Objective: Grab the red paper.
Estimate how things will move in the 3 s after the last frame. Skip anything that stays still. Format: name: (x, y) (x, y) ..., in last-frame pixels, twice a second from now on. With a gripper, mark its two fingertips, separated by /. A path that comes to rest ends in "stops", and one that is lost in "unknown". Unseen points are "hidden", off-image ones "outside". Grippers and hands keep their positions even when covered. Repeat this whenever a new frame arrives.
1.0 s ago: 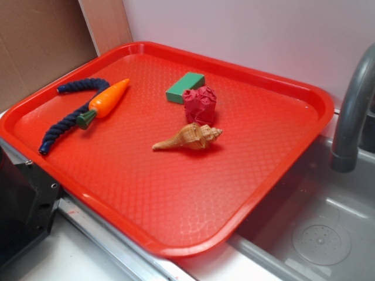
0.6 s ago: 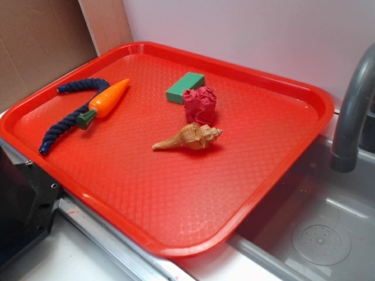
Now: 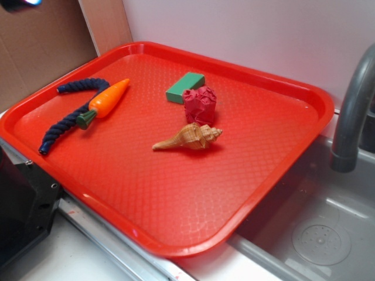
crumpled red paper: (200, 105) (200, 105) (200, 105) (198, 105) (196, 105) (163, 64) (123, 27)
robot's right gripper: (45, 13)/outside (128, 49)/(173, 27) (170, 94)/(212, 82) (183, 114)/(225, 107) (187, 113)/(218, 109) (162, 76)/(190, 78) (97, 27)/(120, 29)

